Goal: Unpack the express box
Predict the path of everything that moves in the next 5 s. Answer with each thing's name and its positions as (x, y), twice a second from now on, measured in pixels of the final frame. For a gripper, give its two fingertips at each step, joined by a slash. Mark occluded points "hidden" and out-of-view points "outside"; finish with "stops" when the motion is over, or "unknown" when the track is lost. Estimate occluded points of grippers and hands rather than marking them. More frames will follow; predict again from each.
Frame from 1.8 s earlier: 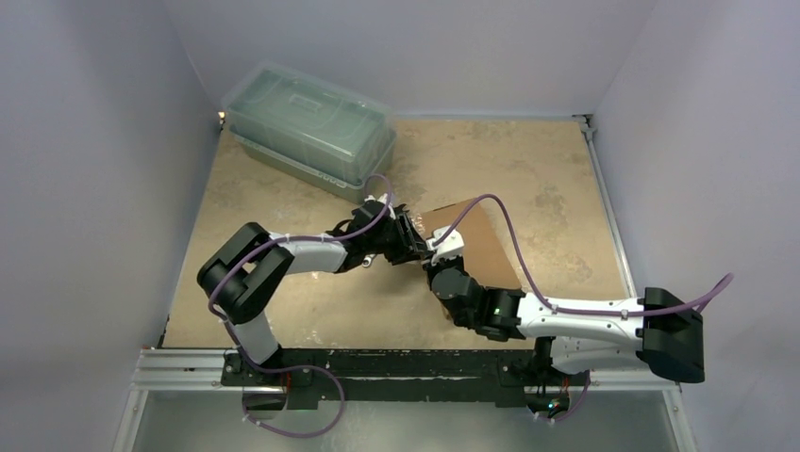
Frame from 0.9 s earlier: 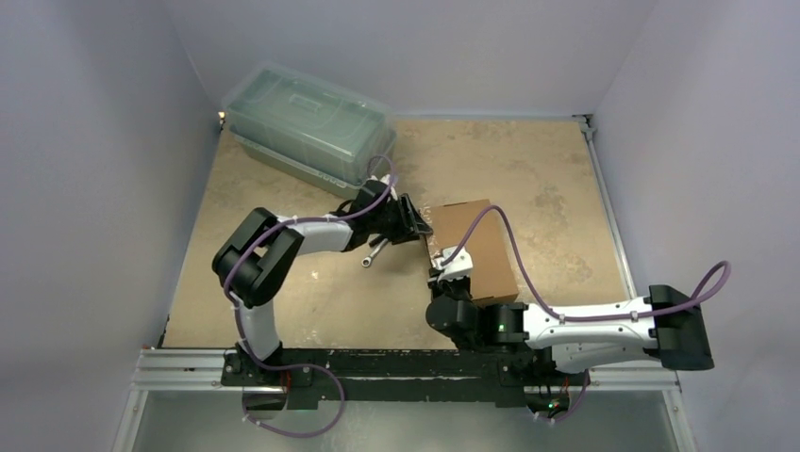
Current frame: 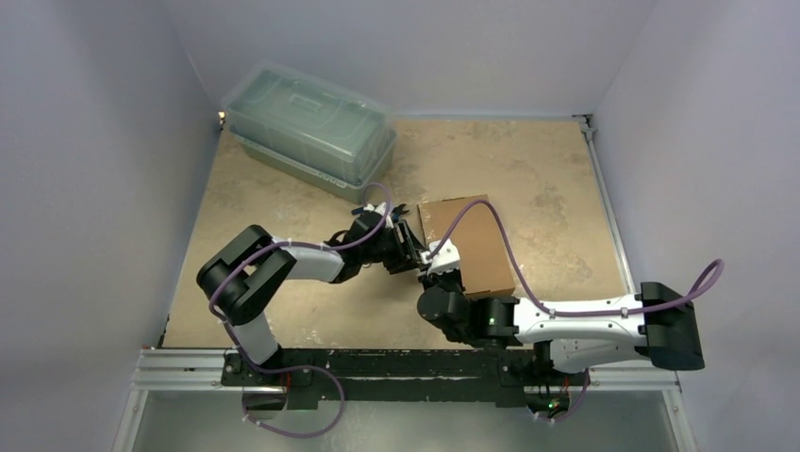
robot's left gripper: (420, 264)/(432, 257) (422, 259)/(433, 252) (423, 255)/(433, 247) (424, 252)/(433, 244) (414, 250)/(429, 244) (419, 268)/(431, 263) (421, 260)/(432, 254) (421, 254)/(433, 249) (410, 243)/(428, 237) (396, 224)/(414, 222) (385, 225)/(404, 229)
robot's right gripper: (426, 263)/(433, 261) (431, 264)/(438, 263) (431, 277)/(438, 275) (437, 283)/(443, 282) (433, 285)/(440, 283) (430, 286)/(437, 284) (431, 289)/(438, 287) (430, 276)/(437, 274) (478, 214)/(485, 214) (529, 212)/(535, 213) (549, 221)/(555, 220)

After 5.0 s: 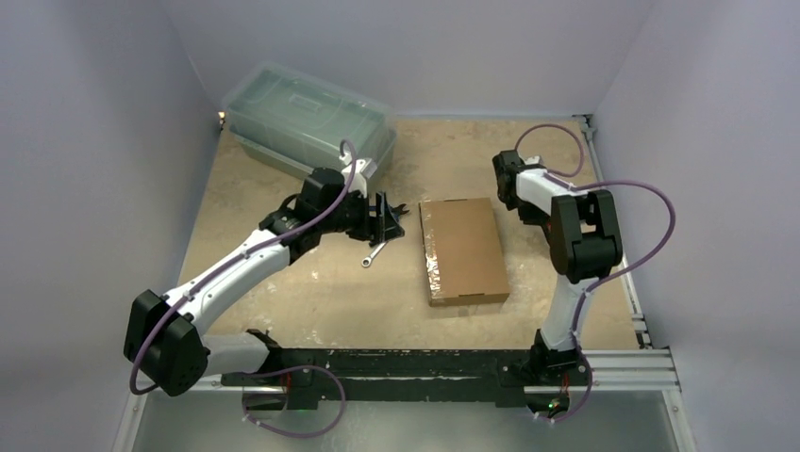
brown cardboard box: (464, 251) (464, 251) (464, 251) (464, 251) (464, 251) (464, 251) (461, 250) (459, 250) (454, 252) (448, 253) (438, 243)
red utility knife: (544, 226) (544, 224) (565, 225) (572, 221) stops
robot's left gripper: (384, 229)/(403, 233) (388, 244)/(405, 245) (406, 255)/(423, 255) (415, 257)/(429, 255) (420, 260)/(432, 258) (420, 256)/(428, 255) (415, 255)/(421, 255) (413, 255)/(419, 254) (415, 251)/(418, 251) (414, 242)/(414, 242) (409, 225)/(409, 225)
robot's right gripper: (547, 222)/(556, 221) (541, 203)/(568, 201) (517, 191)/(552, 191) (484, 215)/(514, 218) (483, 219)/(507, 221) (481, 227)/(499, 229) (483, 231)/(498, 233) (483, 232)/(498, 234) (483, 232)/(497, 234) (475, 227)/(501, 229) (460, 227)/(488, 230)

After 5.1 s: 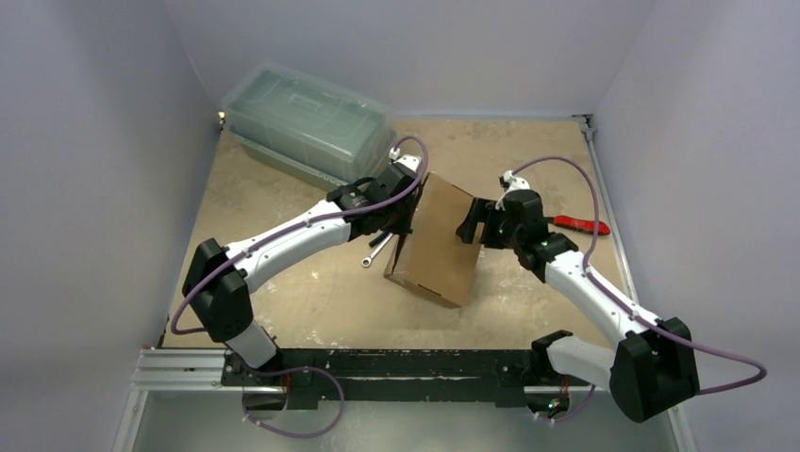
brown cardboard box: (436, 241) (430, 239) (425, 237) (421, 235) (424, 238) (429, 242) (435, 244) (428, 241) (422, 239) stops
robot's left gripper: (408, 225)/(408, 225) (409, 218)/(409, 218) (412, 216)/(412, 216) (416, 214)/(416, 214) (416, 209)/(416, 209) (420, 197)/(420, 197) (417, 195)/(417, 195) (403, 191)/(403, 191) (394, 185)/(394, 185) stops
robot's right gripper: (459, 229)/(486, 233) (456, 237)/(480, 243) (466, 214)/(498, 219) (441, 214)/(462, 220) (440, 229)/(454, 233) (458, 239)/(478, 244) (429, 249)/(456, 240) (412, 261)/(427, 242) (404, 270)/(418, 251) (405, 263)/(413, 253) (409, 239)/(419, 230)

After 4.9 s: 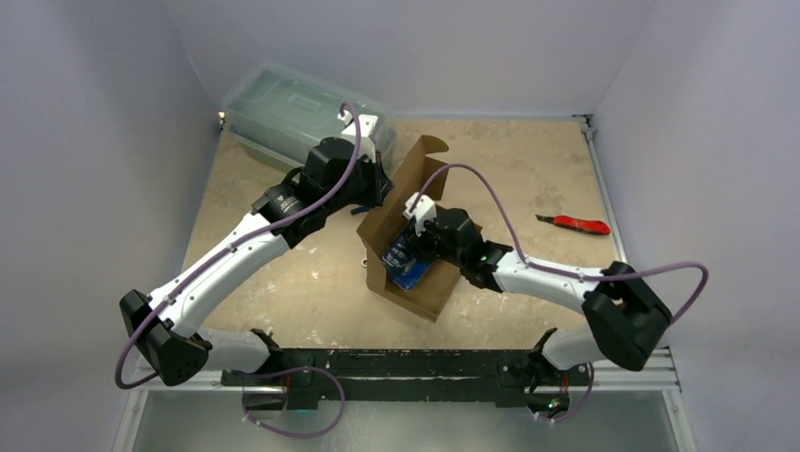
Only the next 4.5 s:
blue blister pack: (411, 255) (466, 217) (503, 234) (533, 254) (546, 267) stops
robot's left gripper: (393, 185)/(393, 185) (397, 188)/(397, 188) (412, 191)/(412, 191) (423, 196)/(423, 196) (424, 197)/(424, 197) (424, 199)/(425, 199) (402, 195)/(431, 201) (352, 144)/(389, 154) (236, 126)/(274, 136) (209, 131)/(247, 138)
robot's right gripper: (406, 244)/(415, 234) (464, 207)/(477, 205) (516, 216)/(528, 221) (543, 239)/(552, 248) (553, 253)/(561, 265) (552, 237)/(572, 264) (520, 210)/(553, 227) (533, 156)/(571, 167) (631, 156)/(677, 163) (697, 187)/(744, 195)

